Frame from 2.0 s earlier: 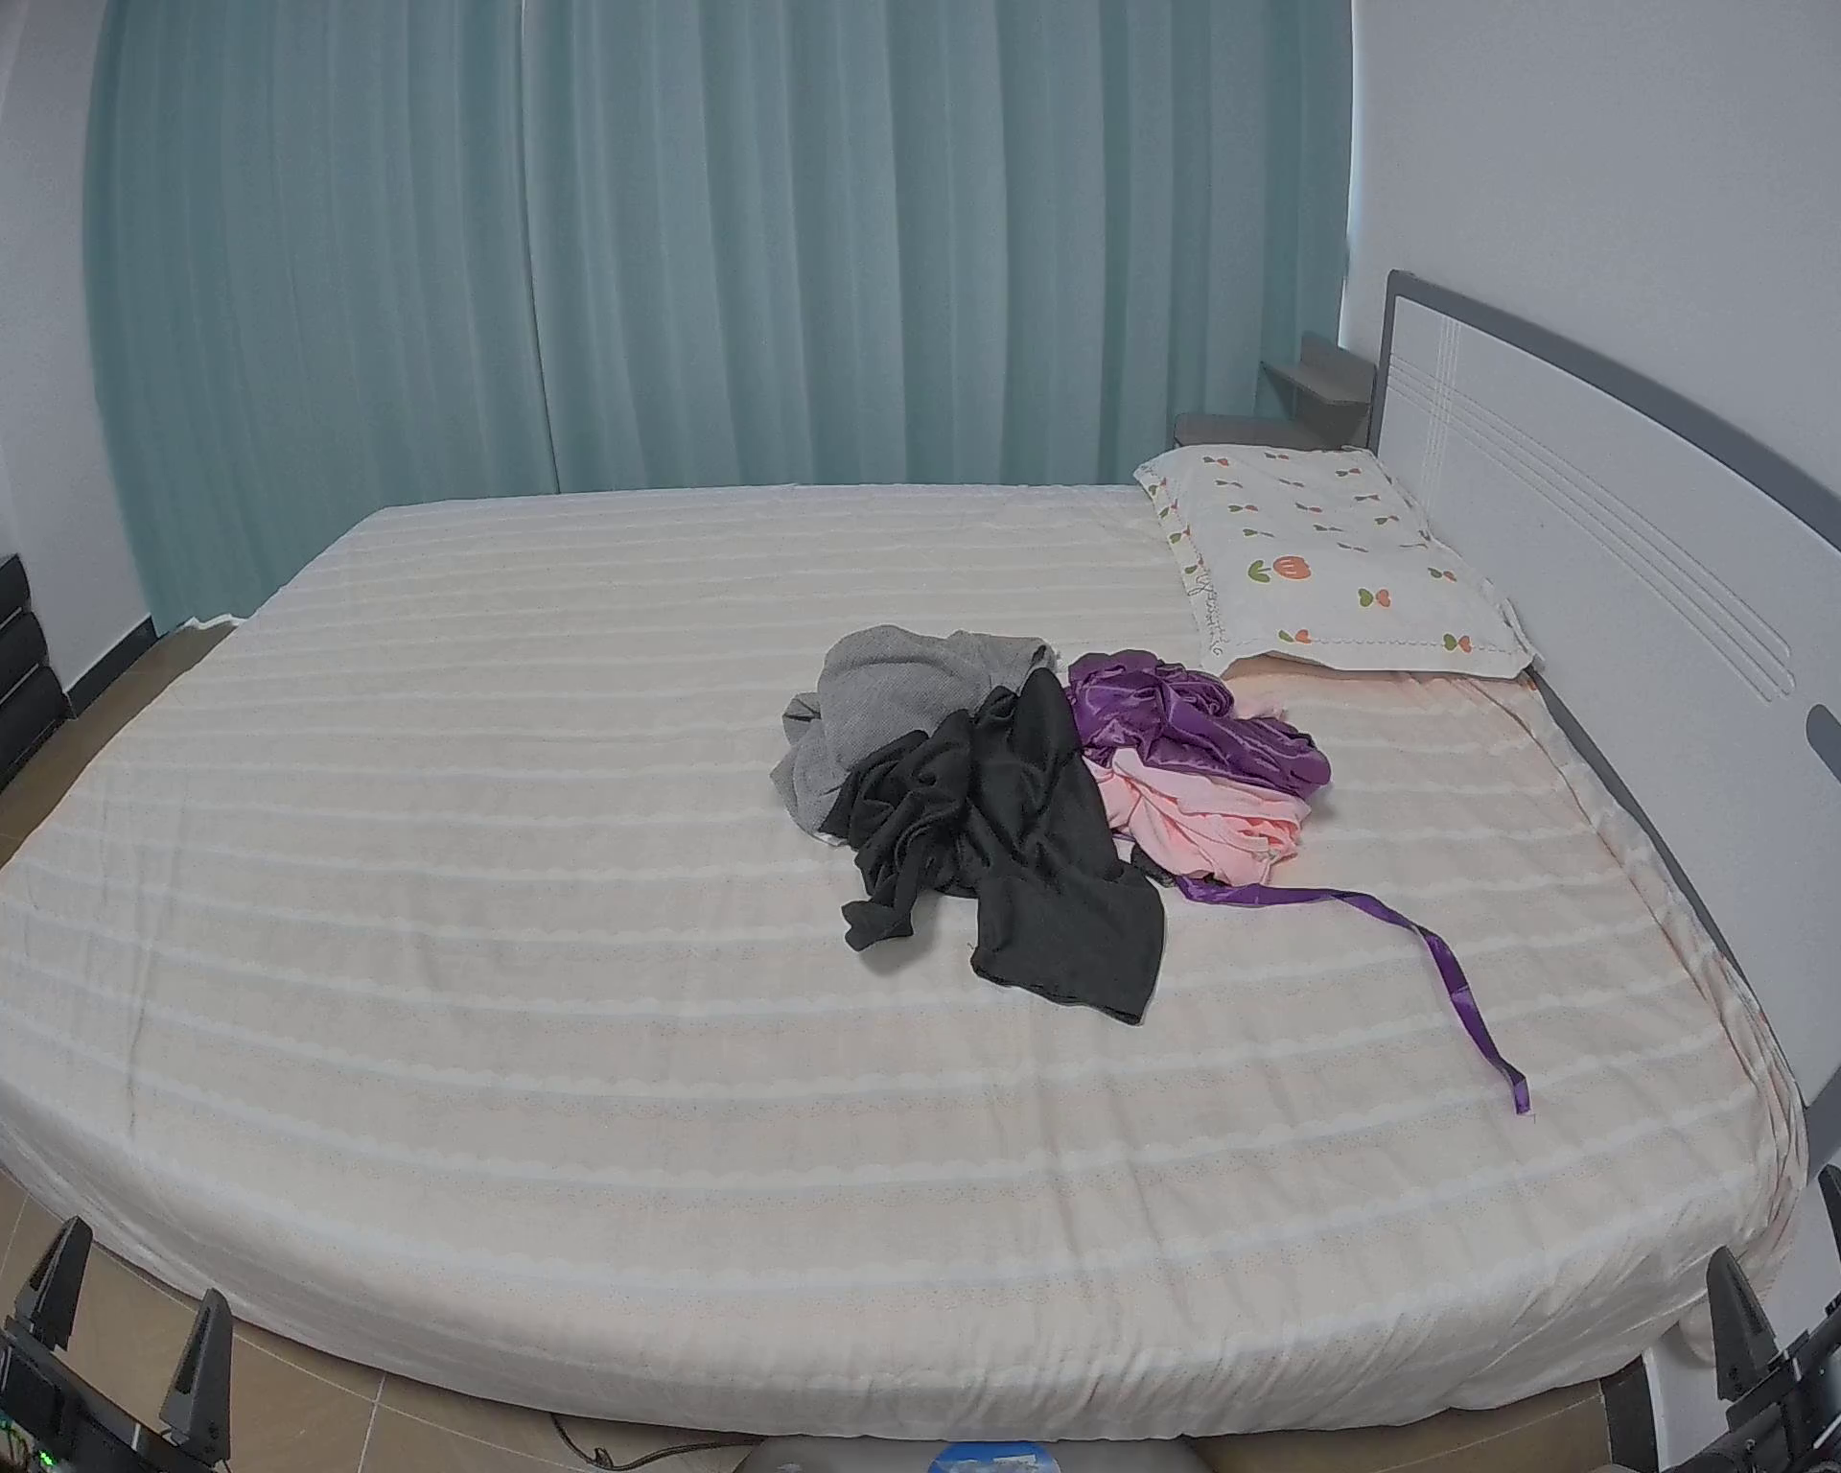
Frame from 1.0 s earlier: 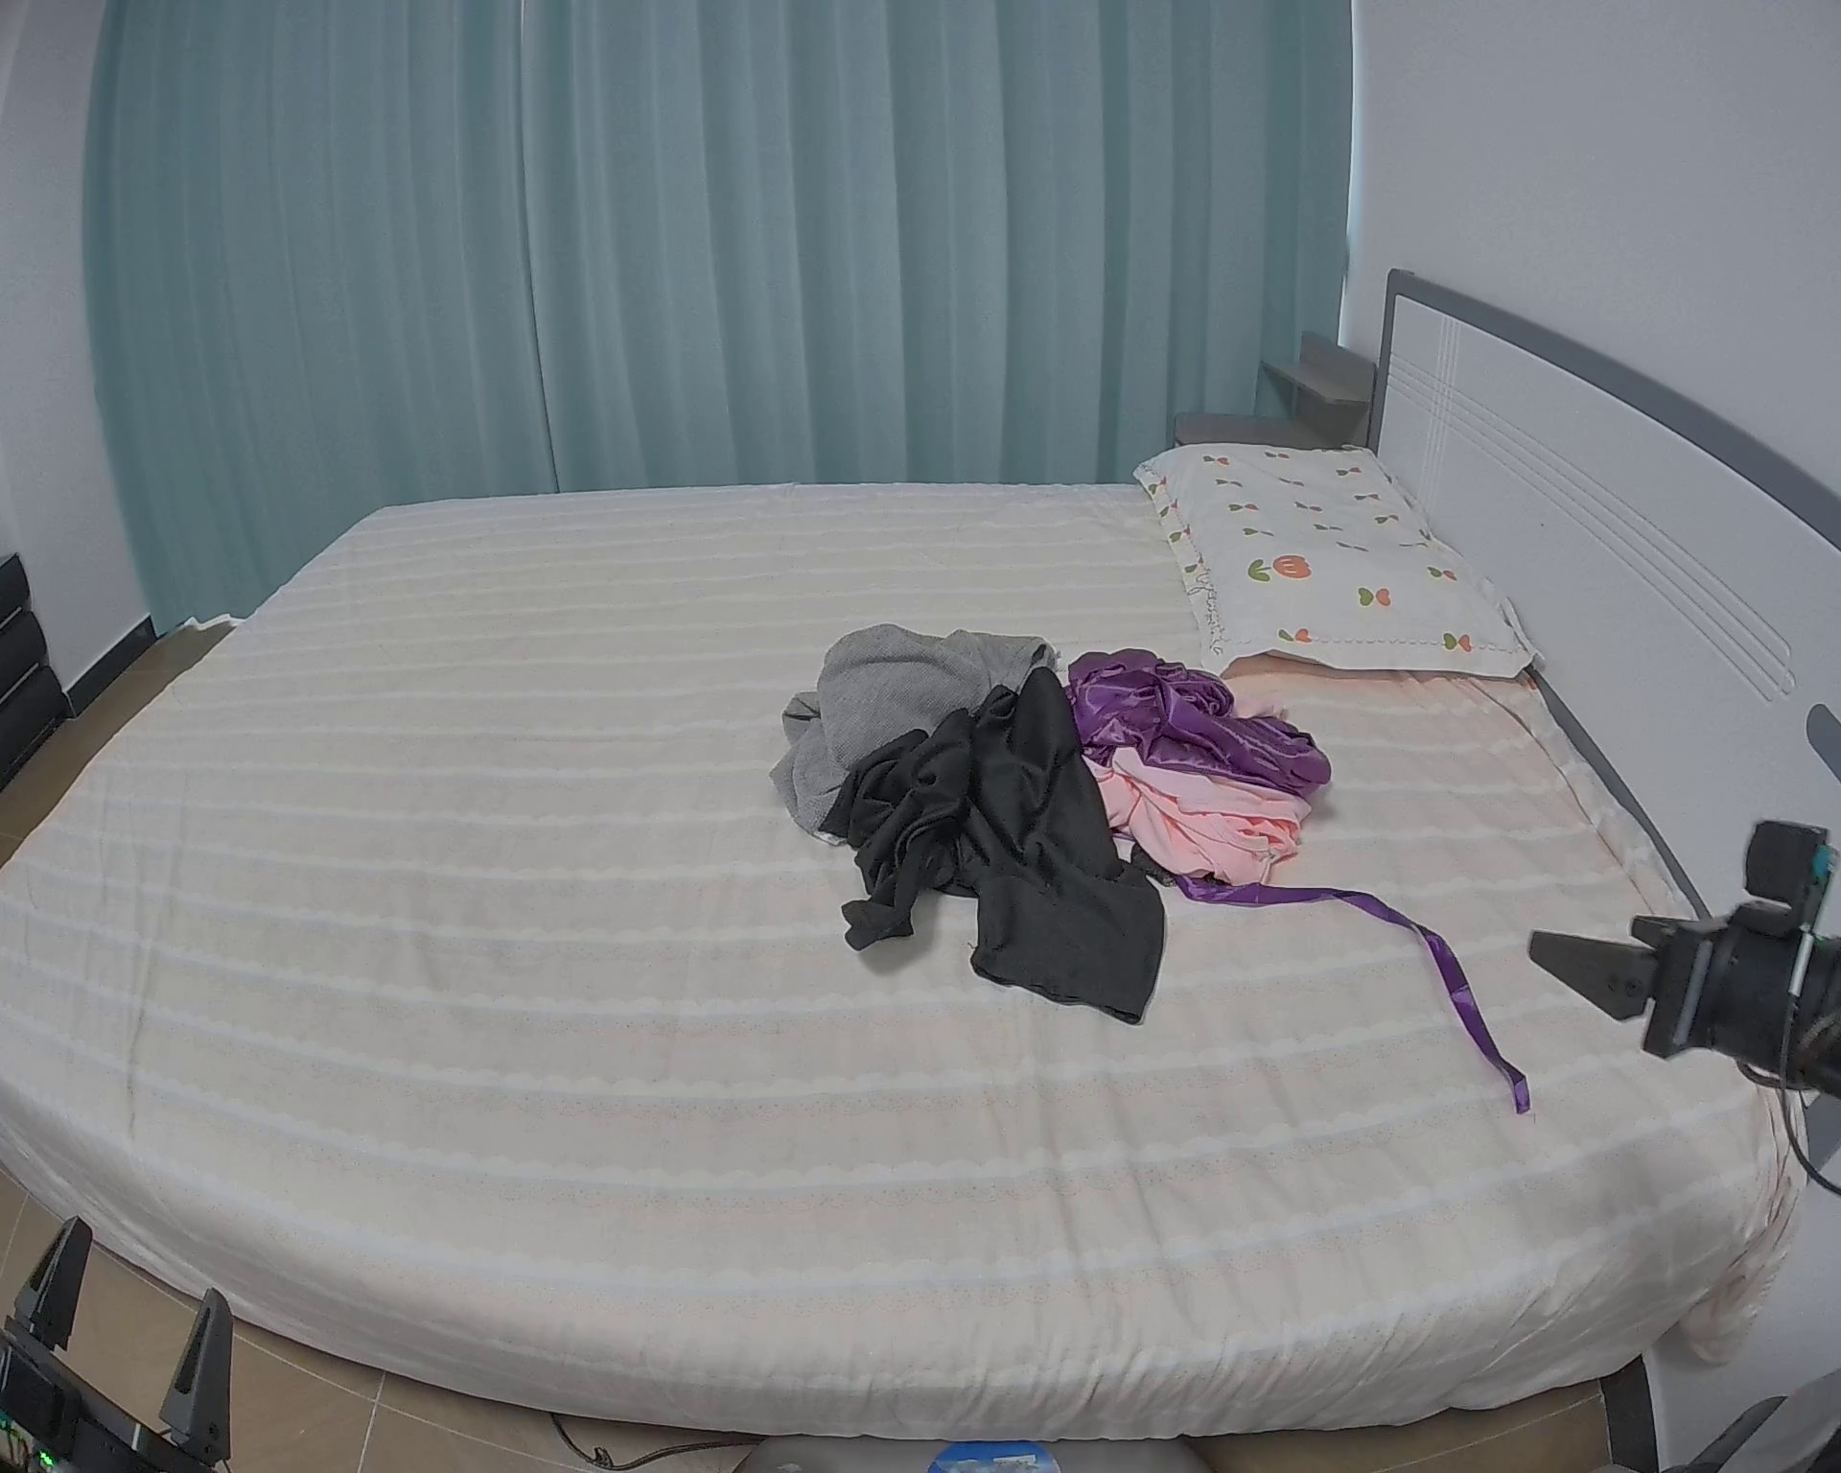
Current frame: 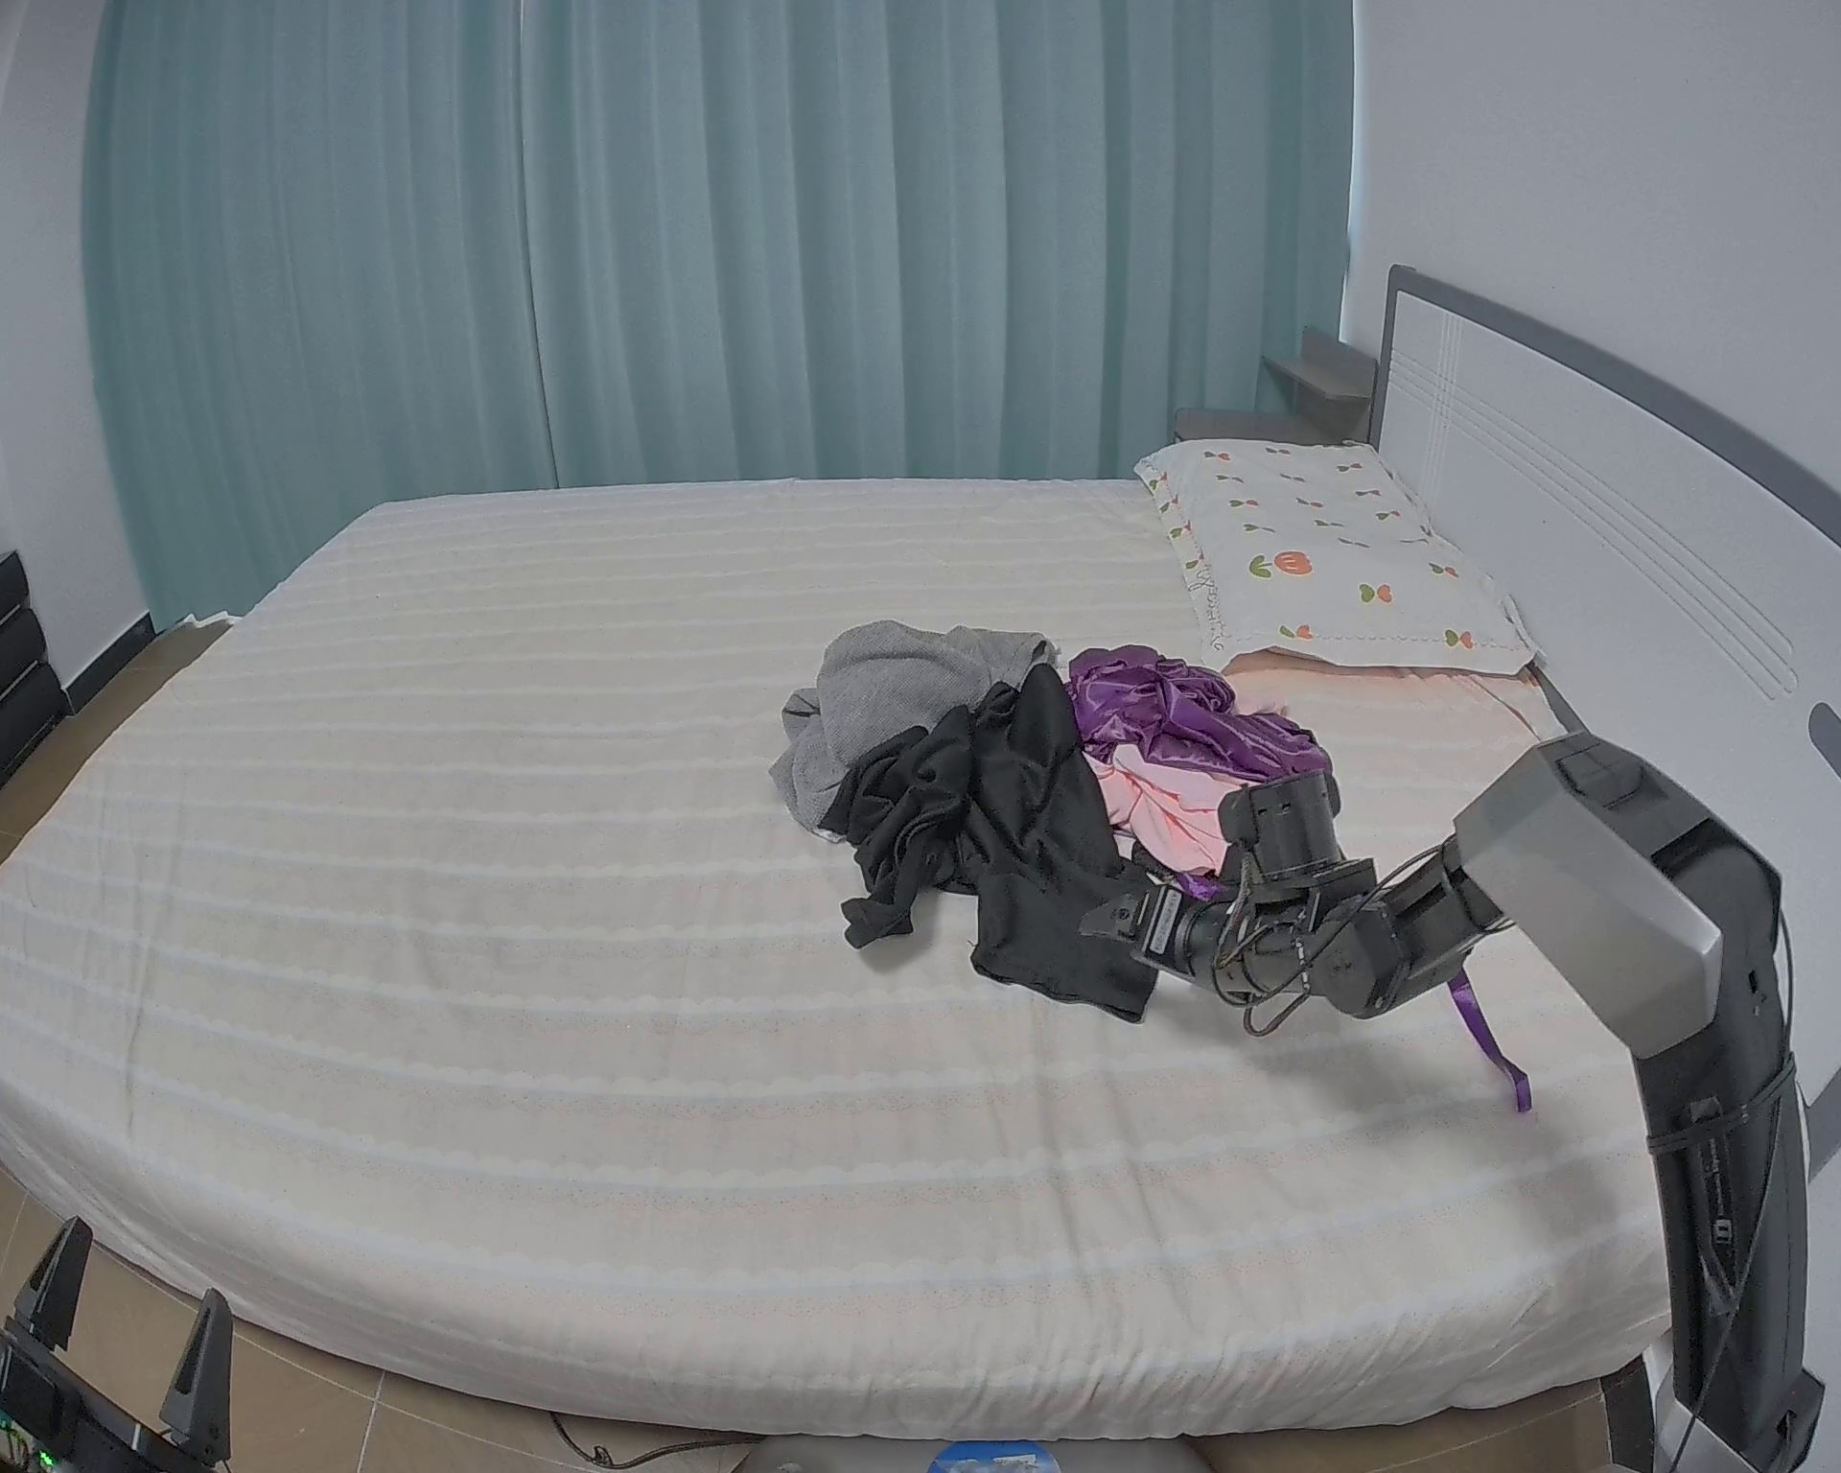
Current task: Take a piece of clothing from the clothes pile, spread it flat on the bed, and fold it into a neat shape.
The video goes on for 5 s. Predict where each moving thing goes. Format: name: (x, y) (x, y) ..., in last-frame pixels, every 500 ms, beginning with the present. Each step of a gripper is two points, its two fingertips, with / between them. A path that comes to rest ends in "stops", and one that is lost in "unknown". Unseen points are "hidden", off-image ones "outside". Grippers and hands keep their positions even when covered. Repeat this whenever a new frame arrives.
black T-shirt: (1007, 846) (1007, 846) (1001, 843) (1013, 846) (1029, 868) (1061, 877) (1090, 866) (1098, 860) (1103, 854) stops
robot's left gripper: (88, 1226)/(218, 1296) (88, 1226)/(218, 1296) (88, 1226)/(218, 1296) (88, 1226)/(218, 1296) (88, 1226)/(218, 1296) (93, 1224)/(227, 1304) (97, 1119)/(217, 1210) (357, 1123)/(487, 1204) (568, 1107)/(700, 1161) (747, 1041)/(872, 1078) (834, 1016)/(886, 1029)
robot's right gripper: (1094, 925)/(1191, 969) (1062, 943)/(1155, 983) (1088, 966)/(1094, 969) (1124, 980)/(1129, 983) (1194, 862)/(1198, 867) (1241, 715)/(1245, 721) (1274, 639)/(1277, 646) (1274, 579)/(1277, 586) (1264, 575)/(1267, 583) (1271, 561)/(1274, 568) (1273, 559)/(1275, 566)

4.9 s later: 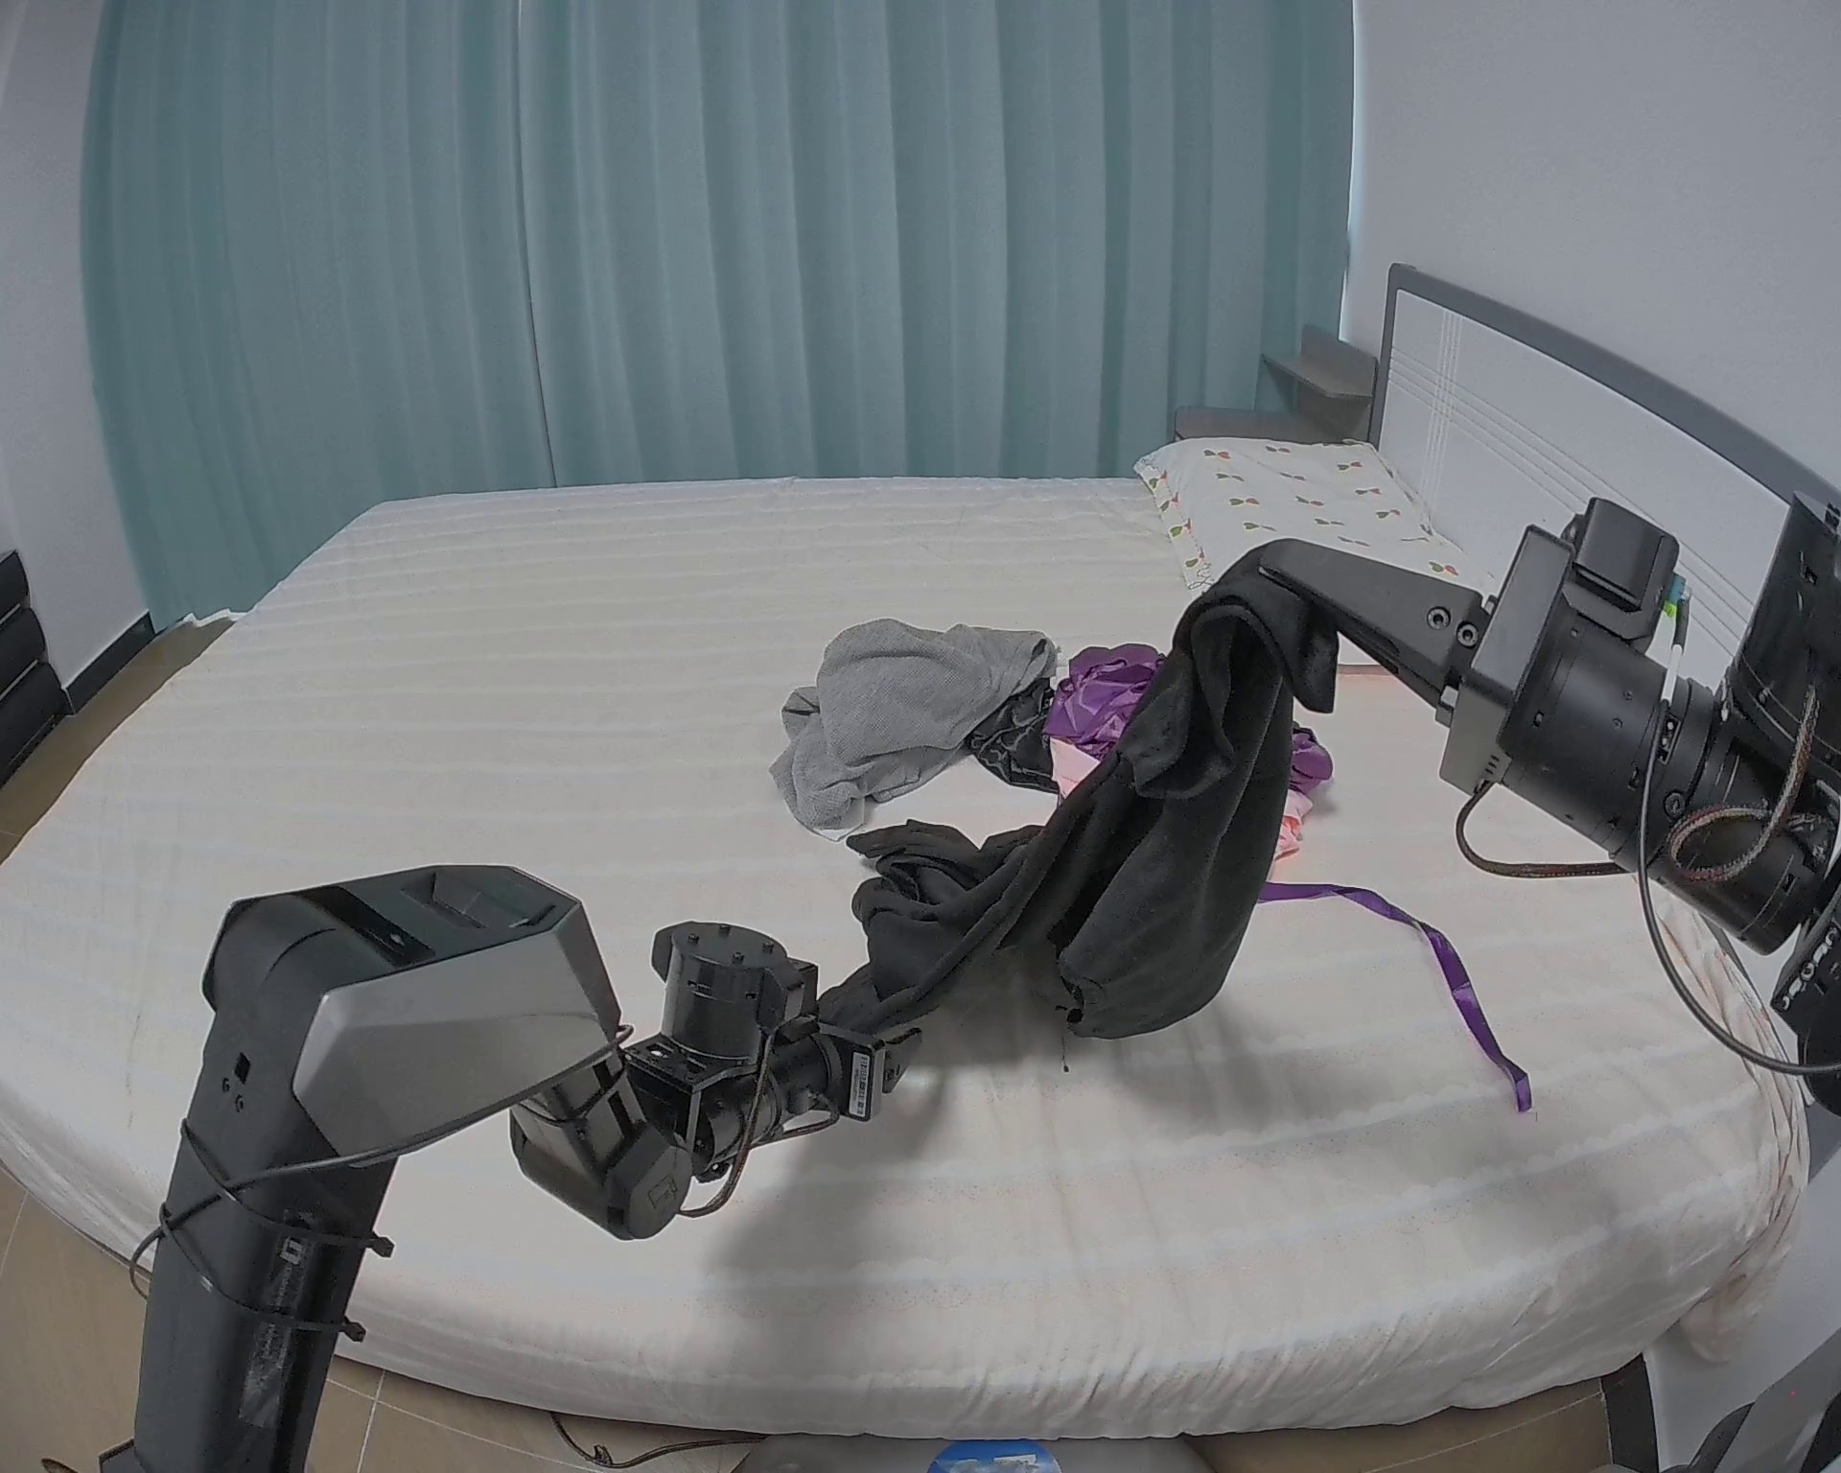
black T-shirt: (1108, 849) (1127, 861) (1094, 799) (1034, 865) (1007, 964) (988, 979) (1000, 966) (1020, 950) (1047, 940) (1067, 936) (1075, 948)
robot's left gripper: (811, 1013)/(910, 1038) (830, 1027)/(836, 1028) (687, 772)/(695, 769) (596, 682)/(603, 677) (658, 904)/(664, 899) (658, 947)/(664, 942) (652, 924)/(658, 918) (637, 898)/(642, 892) (626, 875)/(632, 869) (610, 851)/(615, 845) (606, 848)/(611, 842)
robot's right gripper: (1274, 560)/(1276, 567) (1312, 552)/(1315, 559) (1352, 468)/(1356, 473) (1335, 535)/(1339, 540) (1260, 761)/(1265, 765) (1248, 822)/(1252, 825) (1238, 822)/(1243, 826) (1241, 779)/(1245, 783) (1253, 720)/(1258, 724) (1271, 697)/(1276, 701) (1284, 698)/(1289, 702)

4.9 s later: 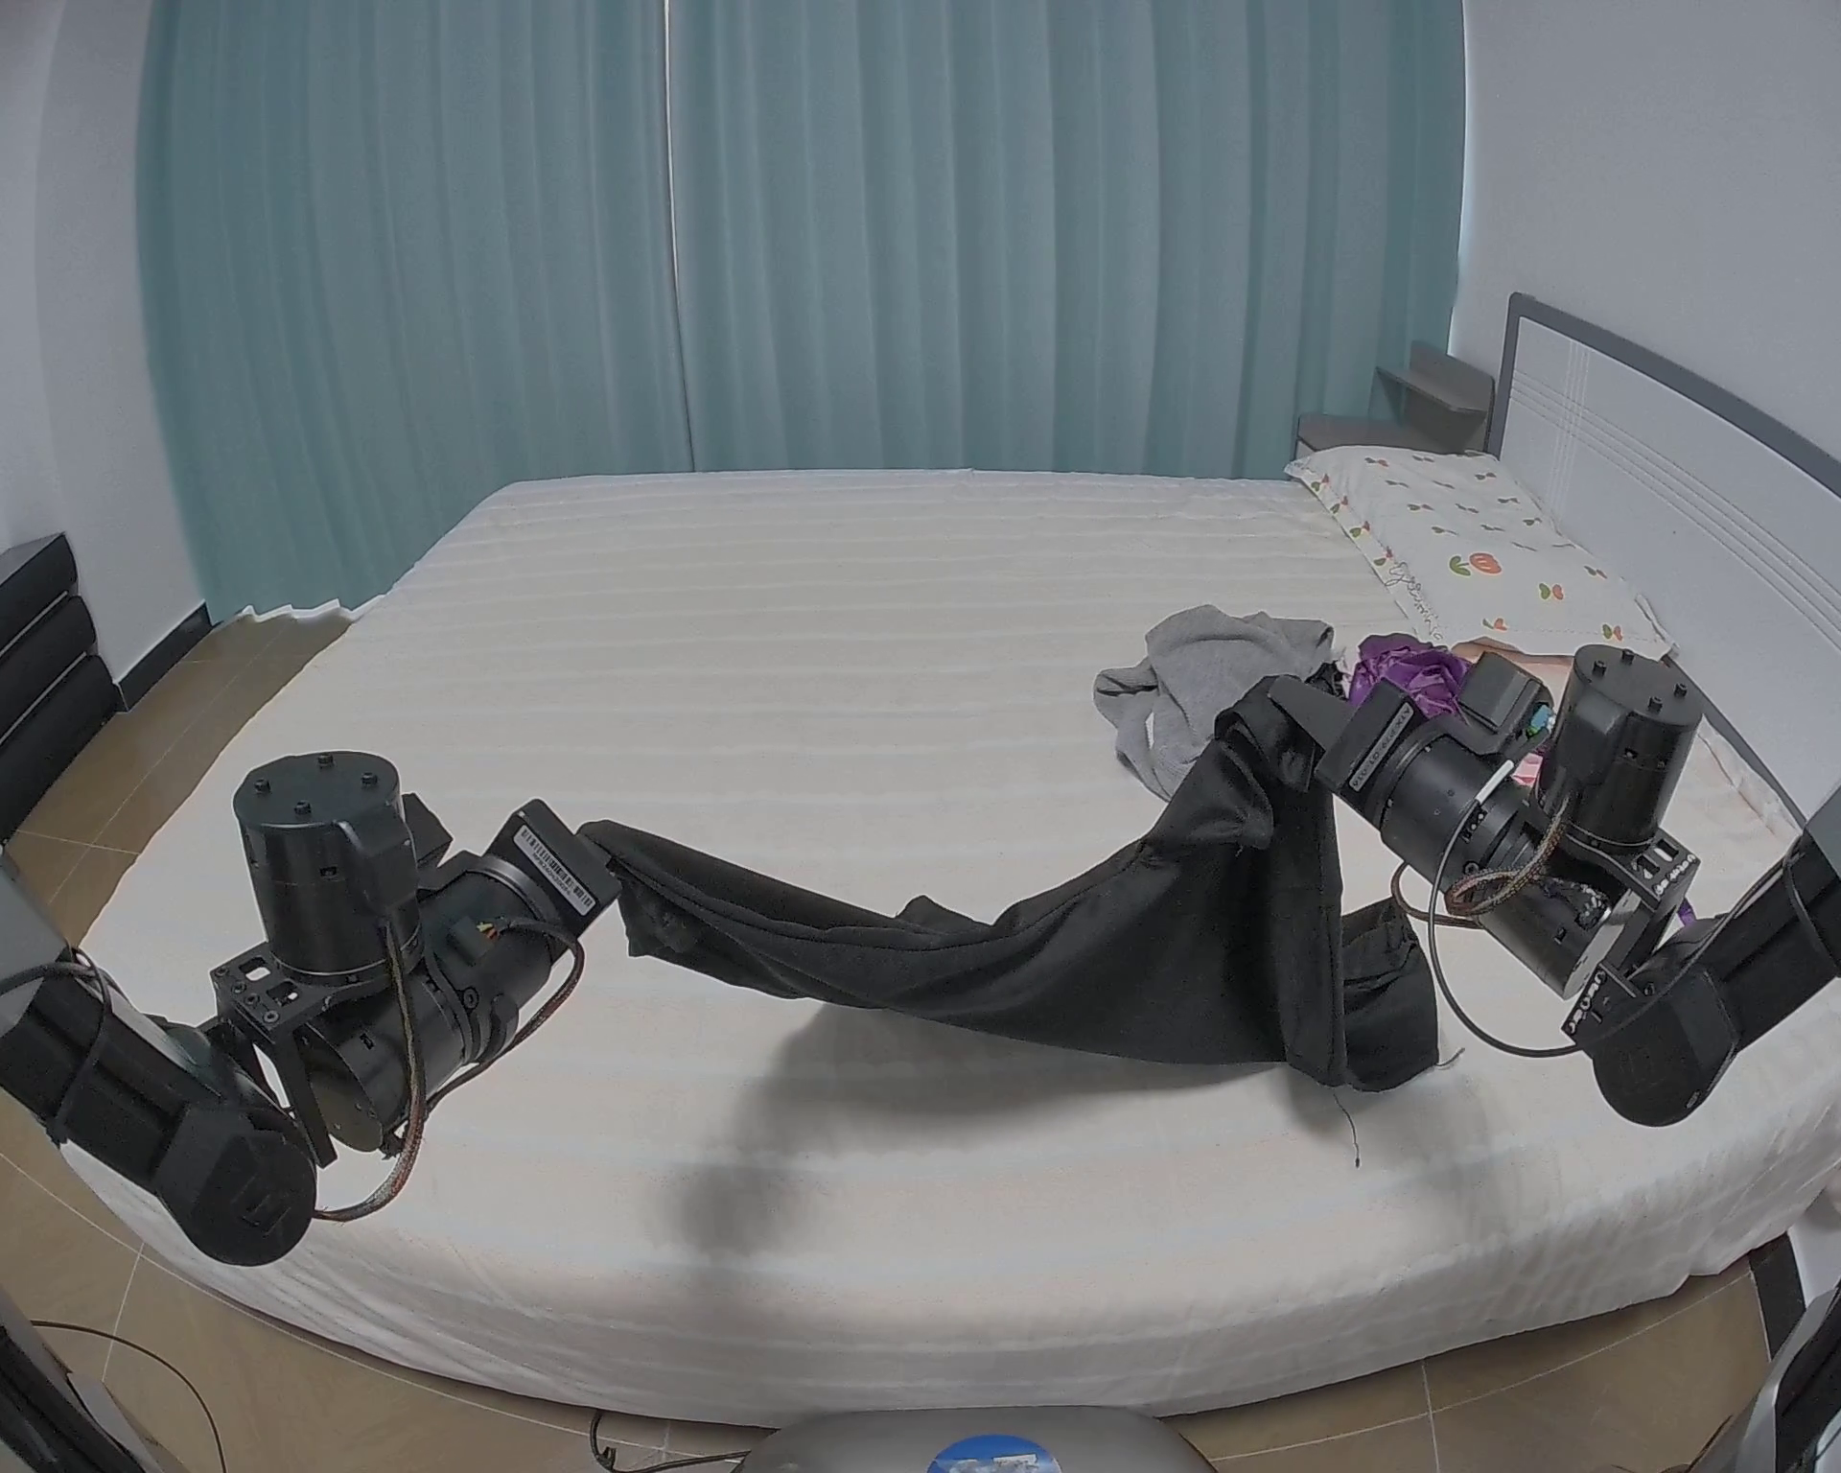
black T-shirt: (1073, 941) (1082, 975) (1059, 970) (1021, 902) (984, 834) (974, 910) (968, 991) (961, 1050) (958, 1050) (958, 1067) (958, 1067)
robot's left gripper: (606, 846)/(611, 840) (608, 872)/(613, 866) (590, 918)/(596, 913) (491, 853)/(497, 847) (486, 674)/(492, 667) (604, 656)/(611, 650) (666, 755)/(671, 750) (690, 839)/(710, 825) (619, 862)/(708, 790) (590, 899)/(676, 829) (582, 950)/(669, 877)
robot's right gripper: (1282, 693)/(1287, 698) (1308, 740)/(1313, 744) (1352, 760)/(1357, 764) (1474, 602)/(1477, 608) (1469, 426)/(1473, 432) (1342, 447)/(1347, 452) (1248, 600)/(1253, 604) (1197, 728)/(1230, 746) (1198, 713)/(1273, 780) (1222, 802)/(1300, 869) (1238, 847)/(1316, 914)

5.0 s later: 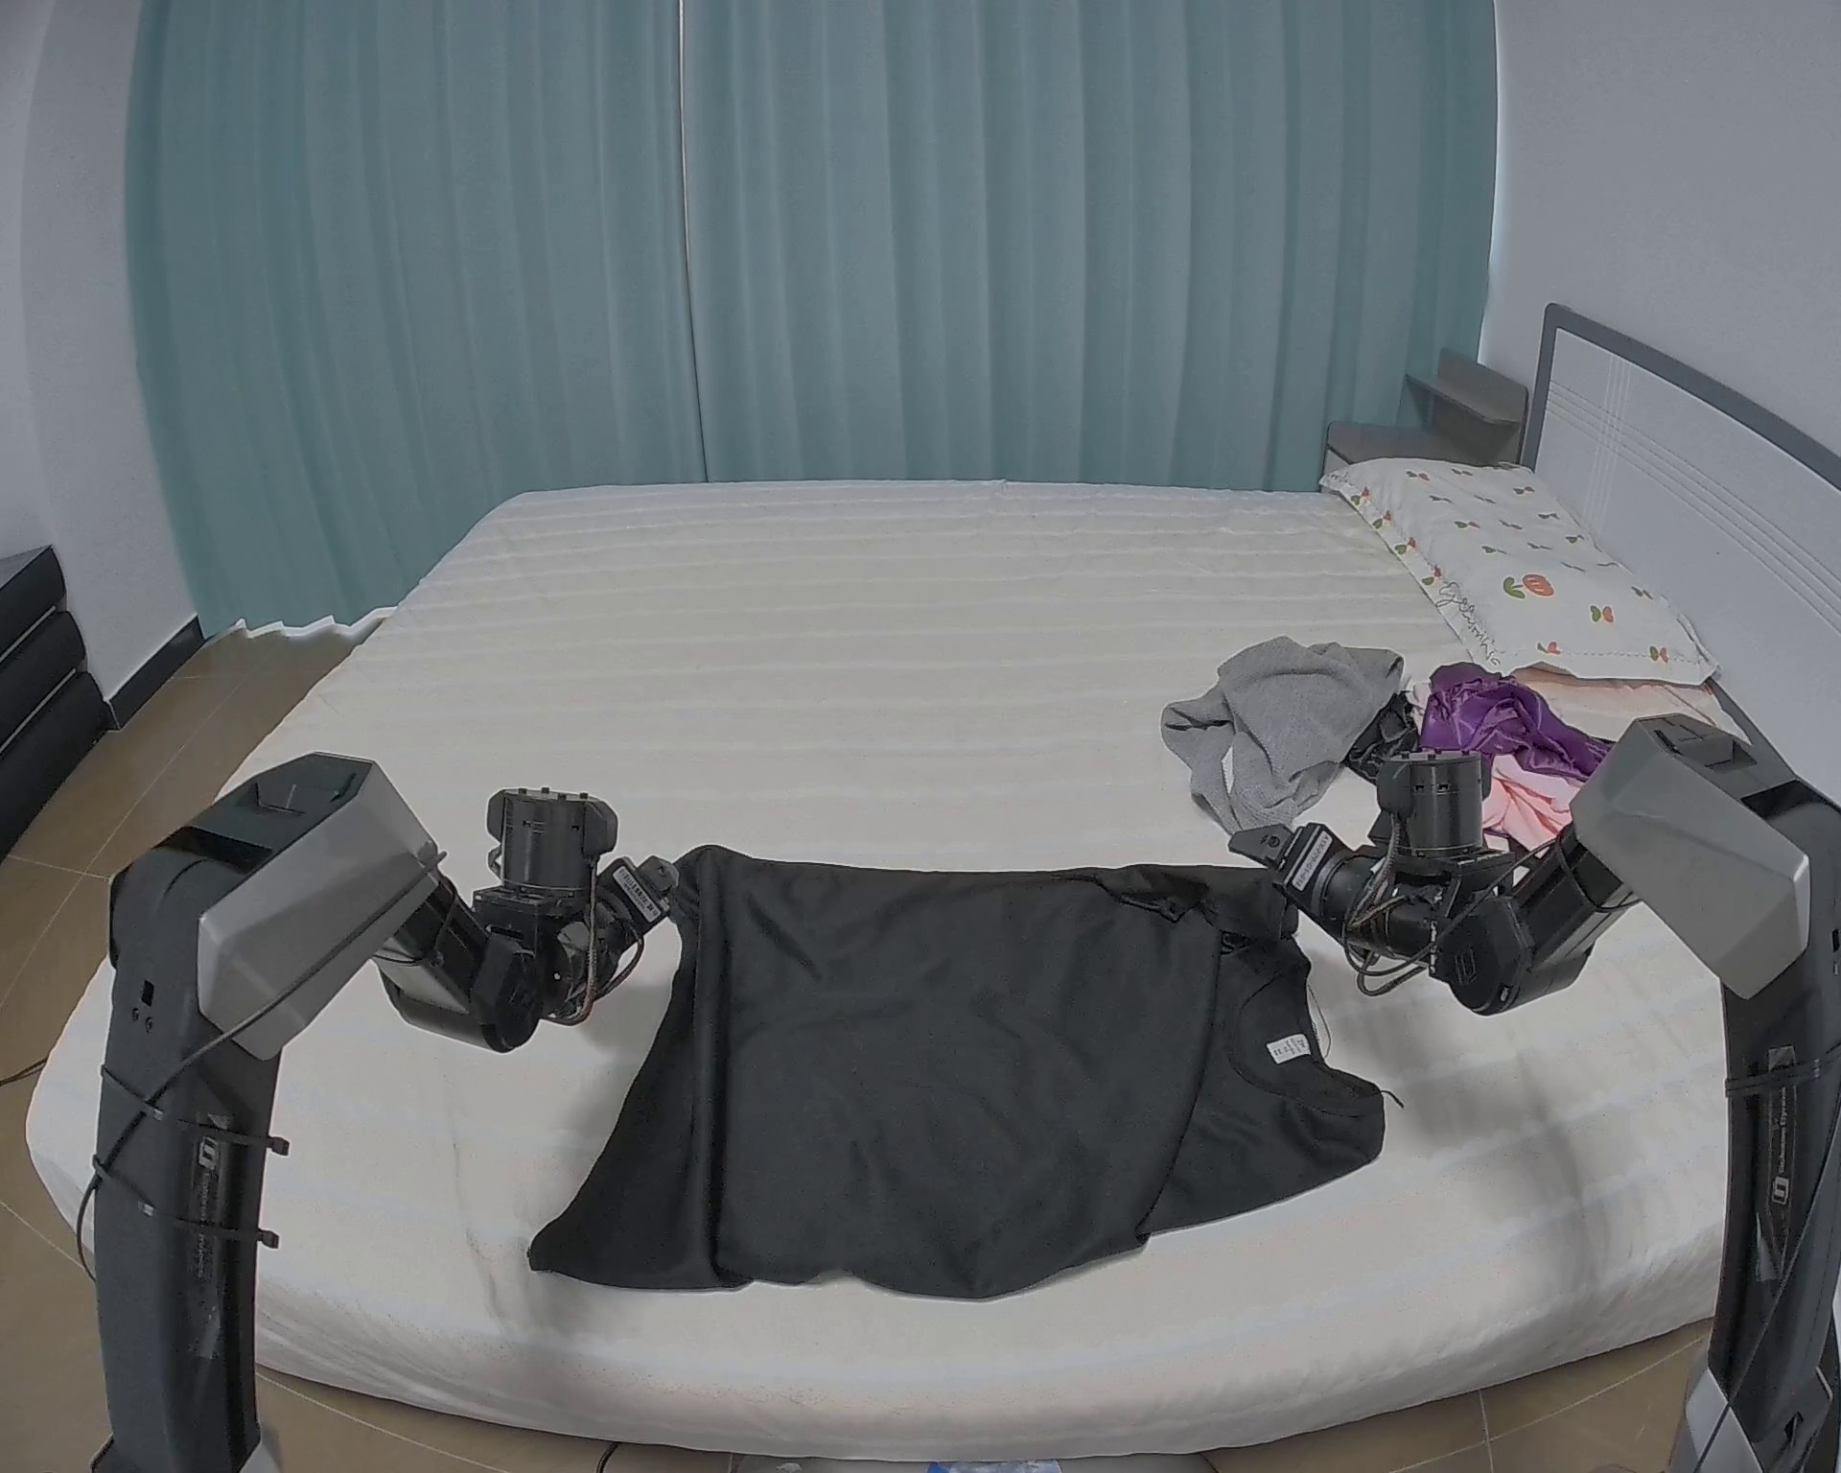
black T-shirt: (958, 1067) (958, 1066) (958, 1065) (967, 1053) (964, 1062) (964, 1062) (964, 1011) (964, 987) stops
robot's left gripper: (582, 950)/(669, 877) (564, 1012)/(641, 917) (568, 1026)/(635, 922) (567, 1022)/(633, 917) (566, 1029)/(632, 924) (555, 1082)/(627, 977) (538, 1190)/(622, 1094) (536, 1176)/(628, 1094) (586, 1124)/(602, 1112) (554, 1104)/(560, 1099) (541, 1093)/(546, 1088)
robot's right gripper: (1238, 847)/(1316, 914) (1244, 853)/(1321, 922) (1249, 857)/(1255, 862) (1250, 731)/(1276, 753) (1226, 811)/(1300, 871) (1283, 907)/(1361, 975) (1325, 975)/(1405, 1045) (1332, 986)/(1412, 1056) (1332, 1011)/(1417, 1071) (1300, 992)/(1386, 1044) (1331, 1012)/(1336, 1015)

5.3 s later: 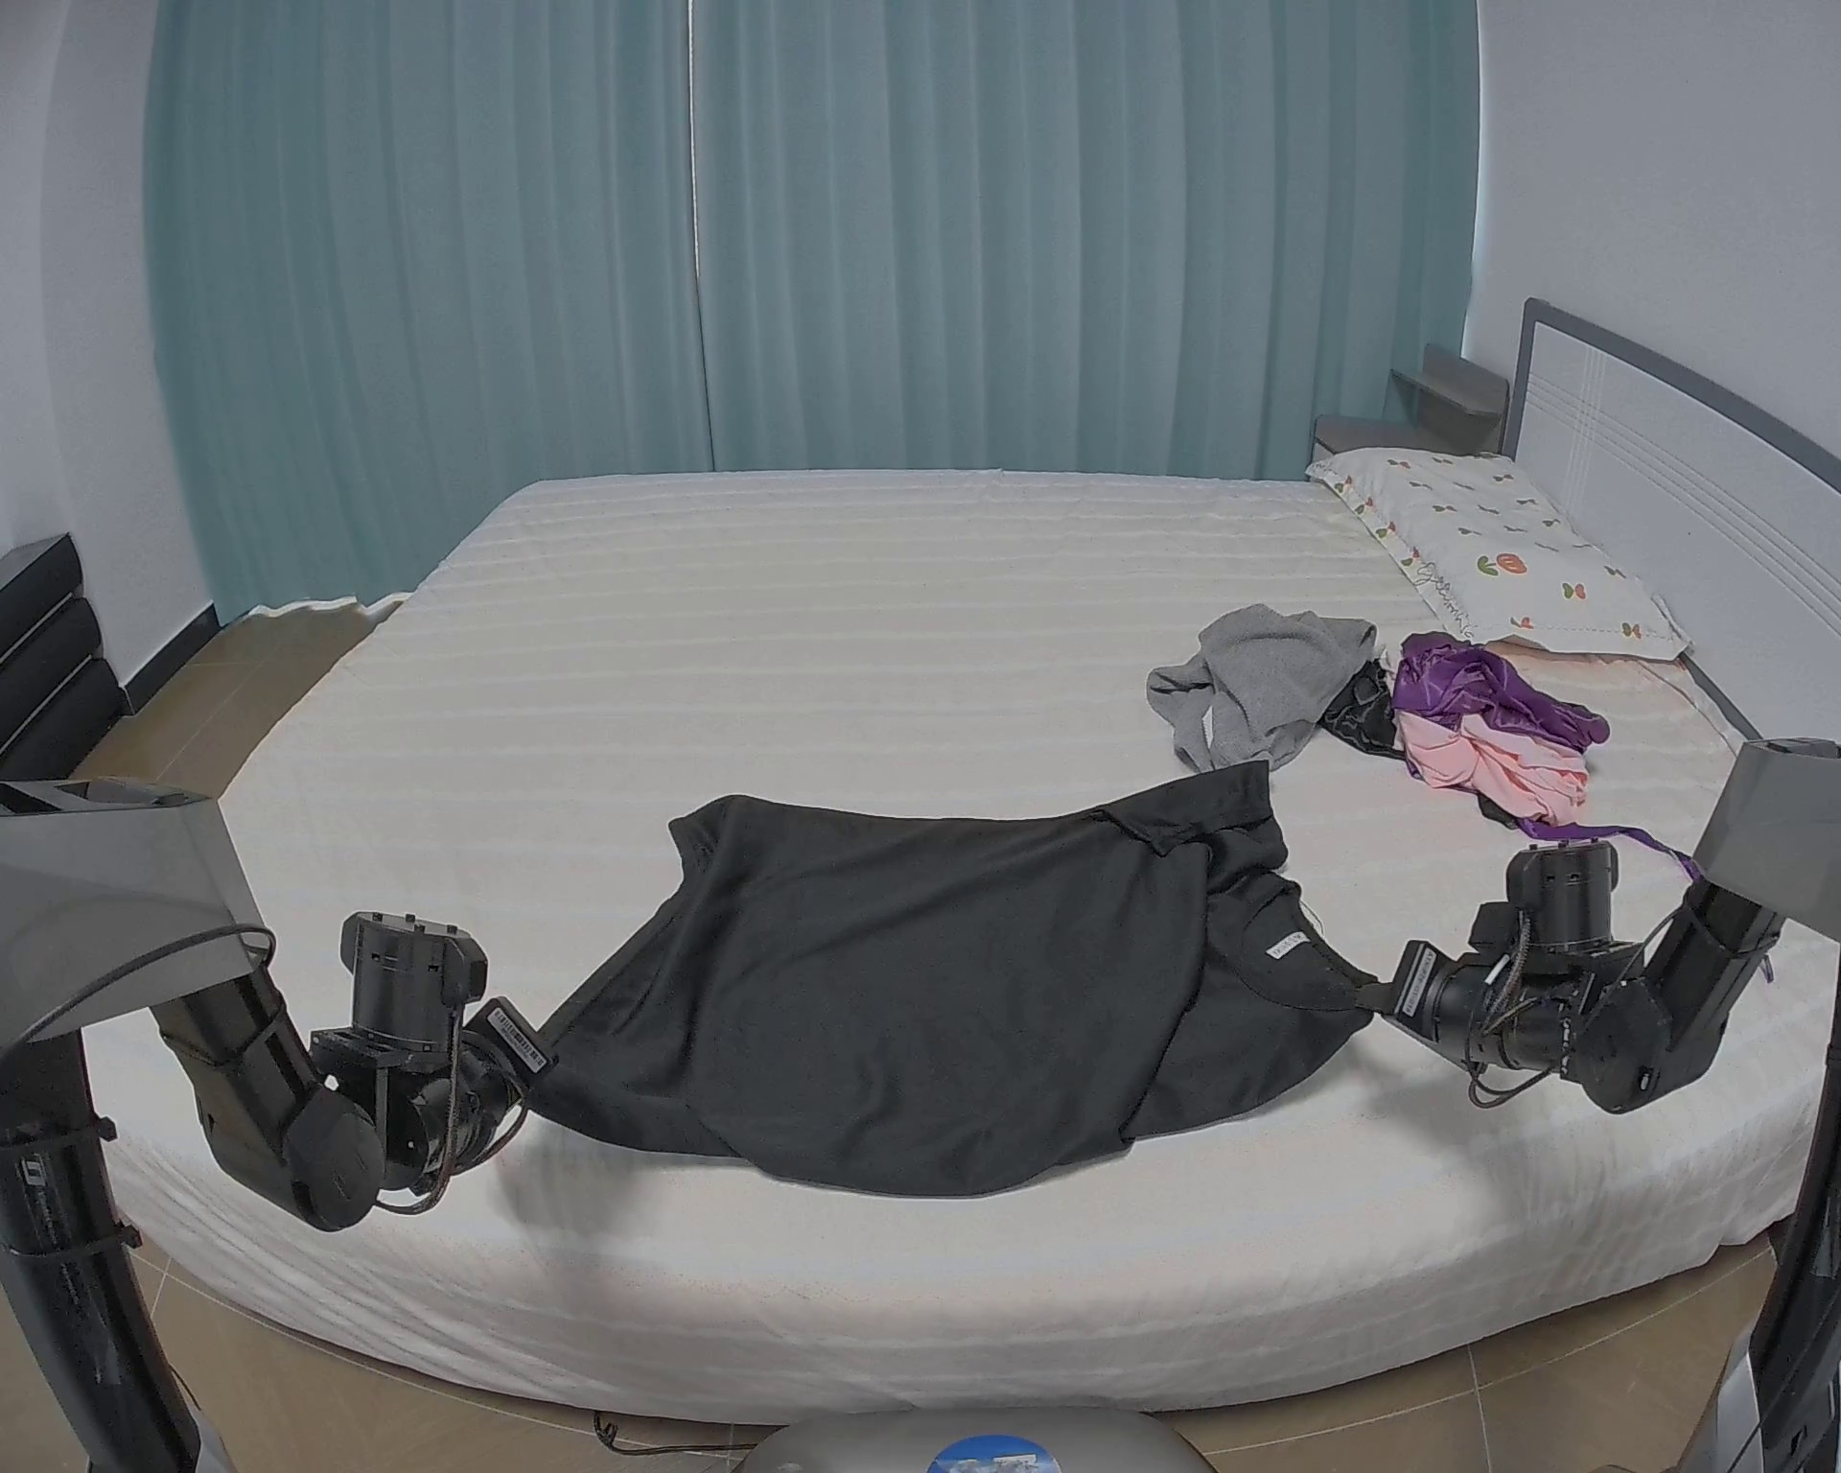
black T-shirt: (958, 987) (980, 998) (993, 1006) (991, 1003) (972, 979) (972, 981) (972, 981) (974, 981) (978, 981) (1018, 1030) (1009, 1085)
robot's left gripper: (514, 1066)/(519, 1061) (481, 1069)/(487, 1064) (439, 1066)/(445, 1061) (494, 1053)/(499, 1048) (496, 1038)/(500, 1032) (503, 1057)/(507, 1051) (504, 1062)/(508, 1057) (503, 1062)/(508, 1057) (501, 1064)/(505, 1058) (504, 1121)/(510, 1117) (517, 1214)/(524, 1211)
robot's right gripper: (1363, 1000)/(1367, 1003) (1456, 996)/(1460, 999) (1514, 921)/(1518, 925) (1450, 874)/(1453, 878) (1349, 860)/(1370, 880) (1283, 932)/(1357, 989) (1229, 1038)/(1313, 1084) (1204, 1031)/(1269, 1062) (1277, 1057)/(1282, 1059) (1416, 1153)/(1421, 1154) (1459, 1218)/(1485, 1221)

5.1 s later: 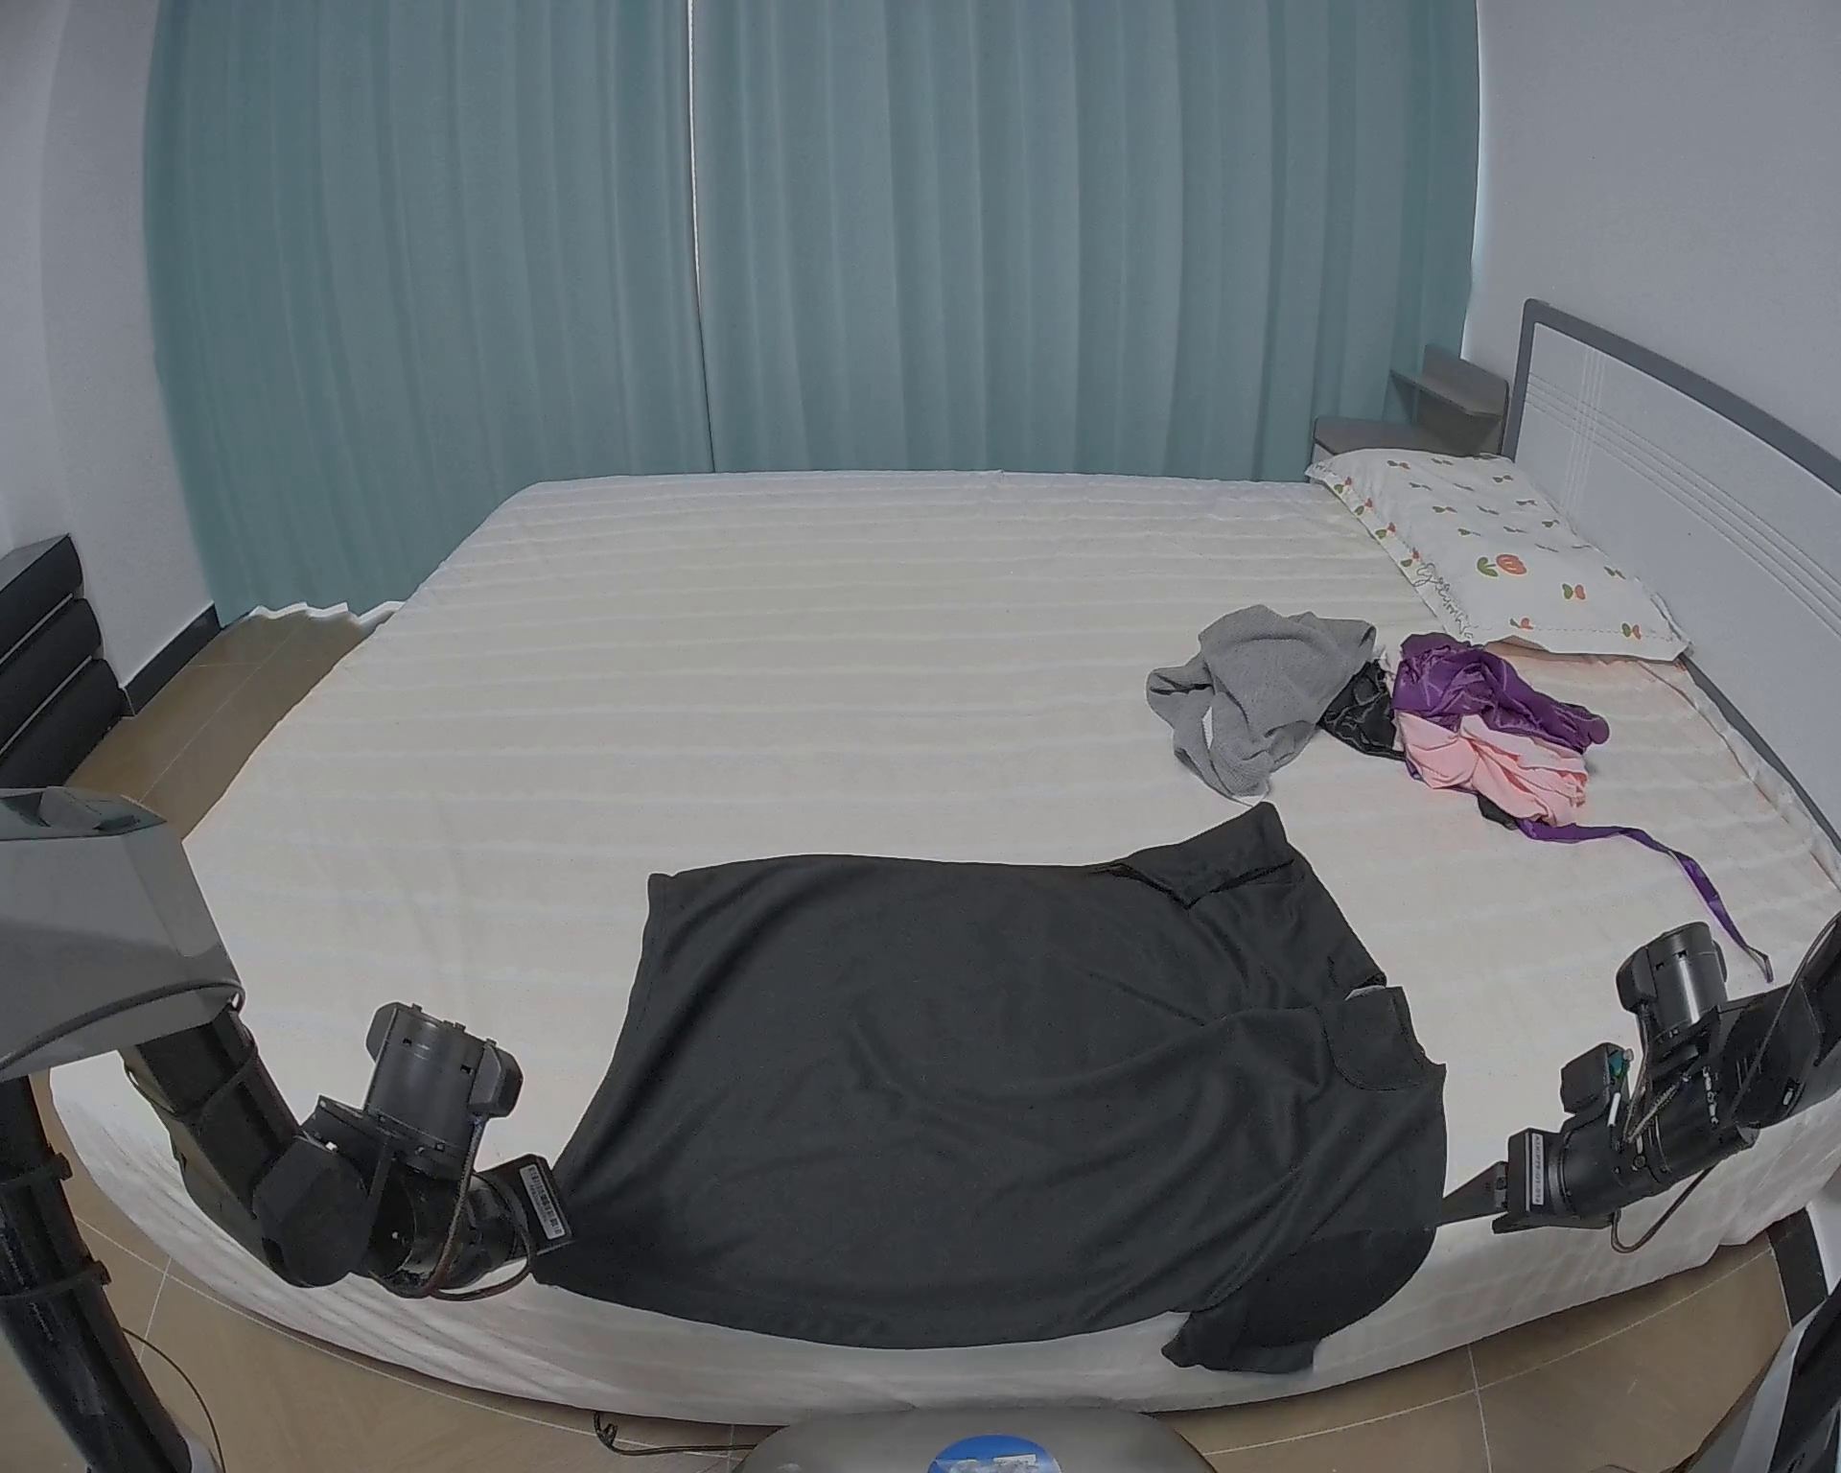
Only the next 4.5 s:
black T-shirt: (1007, 1096) (1007, 1102) (1007, 1102) (1007, 1133) (1007, 1145) (1007, 1165) stops
robot's left gripper: (525, 1227)/(532, 1225) (490, 1261)/(597, 1229) (490, 1209)/(610, 1154) (496, 1190)/(613, 1130) (513, 1167)/(622, 1095) (530, 1118)/(634, 1041) (575, 1012)/(667, 932) (610, 956)/(695, 884) (636, 965)/(685, 925) (623, 901)/(627, 897)
robot's right gripper: (1433, 1220)/(1496, 1226) (1404, 1160)/(1493, 1176) (1386, 1107)/(1472, 1140) (1383, 1089)/(1468, 1126) (1384, 1079)/(1467, 1121) (1379, 1082)/(1464, 1122) (1368, 1064)/(1451, 1111) (1356, 1043)/(1440, 1092) (1350, 1005)/(1435, 1055) (1314, 906)/(1398, 959)

